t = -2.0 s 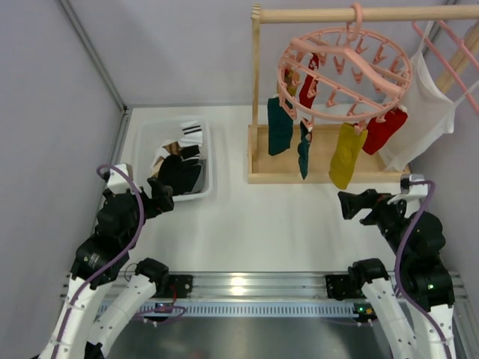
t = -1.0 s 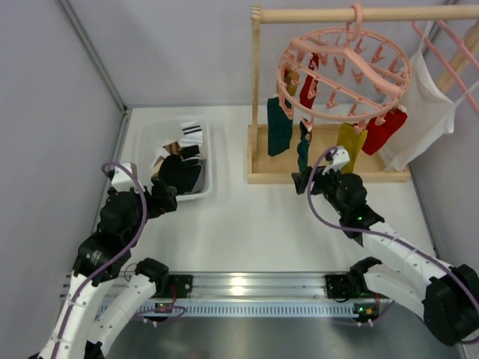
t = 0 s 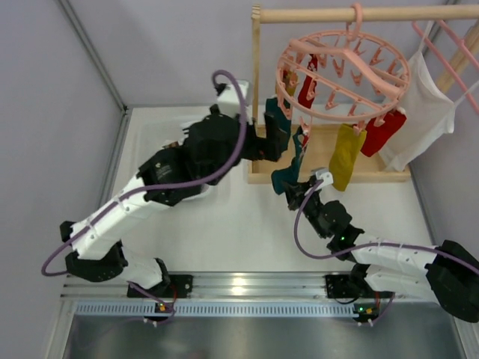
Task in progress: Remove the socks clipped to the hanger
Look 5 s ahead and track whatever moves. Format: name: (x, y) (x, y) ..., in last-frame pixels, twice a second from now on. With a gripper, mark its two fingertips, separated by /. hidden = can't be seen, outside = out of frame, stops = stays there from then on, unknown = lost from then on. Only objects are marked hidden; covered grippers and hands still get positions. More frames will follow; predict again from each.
dark teal sock: (291, 165) (284, 169) (279, 170) (275, 170) (272, 174) (265, 211) (284, 204) (252, 198) (187, 161) (173, 156) (171, 156)
mustard yellow sock: (346, 156) (347, 156) (346, 156) (340, 157) (334, 159) (337, 154) (344, 159) (336, 153) (339, 155) (336, 152) (334, 155)
dark teal sock: (278, 126) hidden hidden (278, 122) (278, 122) (272, 118) hidden (275, 117) (277, 124) (275, 118) (276, 120)
red sock: (382, 132) (382, 131) (382, 130) (380, 135) (377, 140) (374, 133) (383, 138) (376, 134) (378, 140) stops
red sock: (308, 82) (306, 82) (306, 80) (315, 80) (321, 80) (312, 77) (317, 83) (310, 79) (319, 82) stops
robot's left gripper: (248, 127)/(282, 132) (280, 120)/(315, 128) (282, 118)/(315, 126) (285, 118)/(313, 127) (284, 114)/(299, 117) (292, 115)/(300, 117) (255, 129)/(288, 136) (152, 167)/(184, 161) (117, 184)/(146, 169) (123, 185)/(152, 170) (149, 181)/(179, 176)
robot's right gripper: (282, 180)/(282, 180) (279, 188)/(279, 188) (267, 188)/(268, 188) (261, 187)/(261, 187) (259, 189)/(259, 189) (267, 197)/(267, 197) (288, 199)/(288, 199) (258, 192)/(258, 192) (181, 158)/(181, 158) (192, 162)/(210, 145) (275, 187)/(299, 169)

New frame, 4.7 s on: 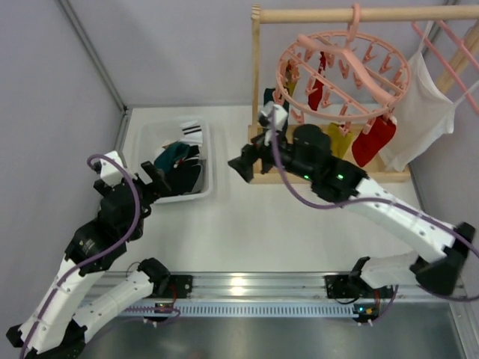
mustard yellow sock: (335, 152) (333, 157) (332, 155) (327, 153) (321, 151) (307, 156) hidden hidden (286, 160) (281, 162) (279, 195)
dark teal sock: (275, 118) (277, 121) (276, 117) (276, 117) (275, 115) (276, 108) (279, 102) (275, 97) (272, 94) (274, 94) (284, 92)
red sock: (373, 140) (376, 139) (374, 140) (372, 141) (371, 142) (364, 144) (355, 151) (349, 148) (345, 143) (341, 142) (346, 149)
mustard yellow sock: (290, 85) (293, 86) (291, 85) (292, 85) (293, 84) (298, 83) (306, 83) (305, 82) (303, 81) hidden hidden
red sock: (317, 82) (319, 82) (320, 82) (320, 81) (322, 81) (328, 80) (341, 87) (339, 84) (334, 81) (333, 83) hidden
robot's left gripper: (132, 182)/(161, 171) (157, 185)/(186, 182) (161, 189)/(190, 188) (164, 189)/(193, 189) (171, 181)/(200, 180) (235, 132)/(270, 137) (275, 112)/(312, 121) (283, 111)/(316, 120) (290, 116)/(318, 124) (295, 114)/(304, 117) (296, 115)/(305, 117)
robot's right gripper: (228, 162)/(249, 141) (304, 199)/(331, 190) (316, 185)/(346, 183) (313, 175)/(322, 173) (309, 169)/(309, 169) (292, 180)/(293, 180) (280, 178)/(280, 178) (275, 179)/(275, 179) (270, 180)/(270, 180) (267, 182)/(267, 182) (278, 199)/(279, 199)

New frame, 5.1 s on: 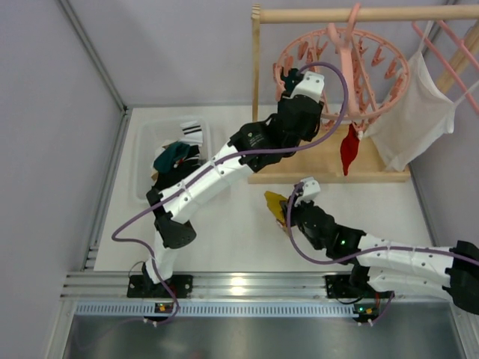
mustard yellow sock: (278, 209) (279, 210) (211, 179) (181, 176) (171, 174) stops
dark teal sock: (288, 93) (274, 110) (275, 111) (277, 124) (281, 127) (280, 134) (279, 127) (276, 126) (278, 124) (281, 127) (287, 132)
red sock: (350, 149) (363, 158) (367, 128) (372, 128) (381, 126) (379, 128) (388, 134) (373, 134) (383, 137) stops
mustard yellow sock: hidden (299, 92) (294, 86) (286, 91) (283, 93) (284, 97) (289, 92) (286, 91) (290, 90) stops
red sock: hidden (332, 91) (323, 79) (311, 83) (305, 85) (303, 85) (307, 86) (310, 83) (313, 83) (315, 84) (317, 84)
robot's left gripper: (291, 115)/(308, 120) (214, 134)/(248, 138) (122, 177)/(152, 164) (97, 197)/(122, 174) (124, 186)/(152, 172) (161, 181)/(189, 177) (222, 164)/(240, 166) (256, 143)/(274, 149) (262, 140)/(282, 147) (273, 135)/(287, 142) (289, 150)/(289, 150)
robot's right gripper: (281, 201)/(281, 201) (281, 207)/(281, 207) (220, 178)/(220, 178) (156, 159)/(167, 145) (212, 159)/(233, 141) (314, 179)/(343, 174) (311, 195)/(334, 182) (309, 209)/(328, 190) (304, 213)/(321, 192) (300, 214)/(317, 192) (308, 210)/(325, 190)

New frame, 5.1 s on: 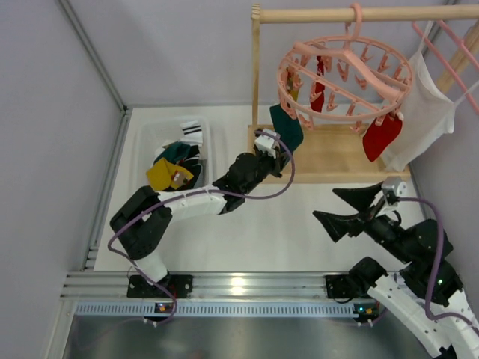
dark teal sock: (287, 133) (302, 153) (320, 169) (333, 178) (336, 178) (336, 179) (333, 192) (302, 195) (221, 160) (184, 148) (169, 143)
red sock: (382, 135) (387, 113) (392, 91) (387, 88) (382, 95) (377, 94) (379, 92) (383, 94) (381, 101) (379, 108) (380, 112)
mustard yellow sock: (293, 92) (286, 120) (282, 133) (286, 133) (282, 135) (281, 135) (285, 135) (280, 130) (273, 127) (272, 123) (275, 118)
red sock: (317, 85) (297, 96) (283, 102) (284, 104) (283, 106) (282, 106) (283, 105) (283, 99) (282, 94) (284, 95) (289, 96)
robot's left gripper: (289, 153)/(289, 153) (304, 184)/(304, 184) (317, 192)/(317, 192) (333, 195)/(333, 195) (338, 194)/(338, 194) (339, 194)/(339, 194) (341, 196)/(341, 196) (311, 207)/(311, 207) (225, 173)/(225, 173) (162, 129)/(162, 129) (161, 142)/(182, 129)
robot's right gripper: (315, 208)/(333, 188) (338, 176)/(362, 162) (322, 131)/(345, 128) (316, 132)/(340, 127) (313, 131)/(332, 127) (323, 132)/(336, 129) (327, 125)/(333, 123) (319, 133)/(335, 130) (320, 153)/(355, 146) (323, 170)/(355, 160) (327, 177)/(357, 166)

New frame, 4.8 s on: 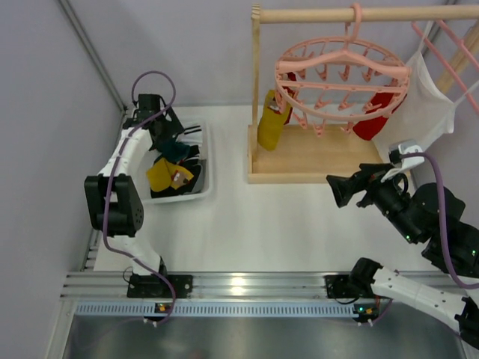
red sock: (378, 112) (384, 110) (381, 119) (384, 118) (383, 122) (383, 123) (383, 124) (377, 134) (363, 147) (336, 149) (293, 148)
pink round clip hanger: (343, 78) (345, 76) (343, 77) (343, 76) (342, 77) (342, 77) (342, 77) (337, 77) (332, 77) (328, 73) (329, 73)
mustard yellow sock: (273, 120) (278, 115) (276, 115) (278, 111) (276, 110) (278, 108) (278, 108) (273, 104) (281, 98) (290, 86) (311, 81)
red sock: (287, 97) (293, 94) (291, 94) (297, 91) (296, 91) (298, 90) (299, 89) (295, 84) (308, 81) (321, 81) (359, 87)
robot's left gripper: (160, 144)/(180, 133) (219, 143)/(242, 143) (260, 185)/(283, 197) (213, 198)/(240, 206) (194, 201)/(220, 210) (198, 204)/(224, 215) (199, 205)/(224, 216) (199, 205)/(225, 215) (211, 174)/(240, 181) (238, 130)/(272, 136) (253, 115)/(289, 123)
robot's right gripper: (328, 174)/(359, 163) (338, 190)/(365, 179) (326, 184)/(357, 180) (337, 170)/(364, 178) (353, 153)/(378, 161) (360, 143)/(384, 145) (361, 134)/(377, 133) (361, 145)/(361, 145) (347, 152)/(347, 152) (313, 164)/(314, 164) (277, 167)/(277, 166)

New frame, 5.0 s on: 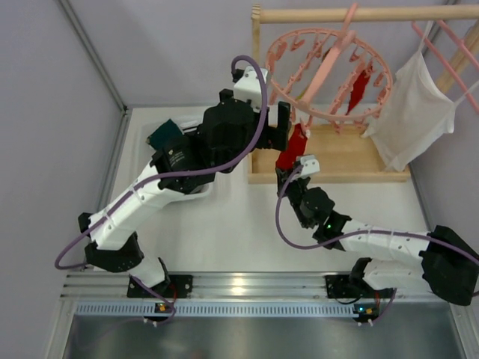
red sock: (292, 148) (279, 147) (276, 148) (274, 148) (271, 149) (269, 150) (269, 151) (263, 181) (276, 198) (220, 171) (175, 179)
pink round clip hanger: (329, 73) (346, 79) (341, 77) (336, 76) (334, 76) (331, 73) (332, 72) (332, 71) (329, 78) (334, 76) (330, 77)
mustard yellow sock: (311, 81) (380, 91) (370, 90) (360, 88) (354, 88) (346, 84) (341, 79) (346, 82) (329, 86) (326, 84) (318, 92)
red sock: (359, 87) (382, 129) (379, 122) (376, 115) (374, 112) (369, 101) (368, 103) (369, 101) (363, 103) (361, 88) (350, 102)
robot's left gripper: (253, 115)/(289, 123) (265, 114)/(299, 126) (261, 109)/(294, 118) (269, 112)/(297, 120) (272, 112)/(293, 119) (273, 112)/(292, 118) (282, 112)/(293, 116) (284, 111)/(293, 114) (246, 116)/(279, 124) (125, 149)/(157, 137) (110, 170)/(142, 156)
robot's right gripper: (276, 166)/(277, 166) (267, 166)/(267, 166) (264, 166)/(265, 166) (259, 168)/(260, 167) (257, 168)/(257, 168) (253, 169)/(253, 168) (252, 170)/(252, 170) (254, 177)/(254, 177) (268, 194)/(268, 194) (213, 171)/(213, 170) (162, 170)/(173, 156)

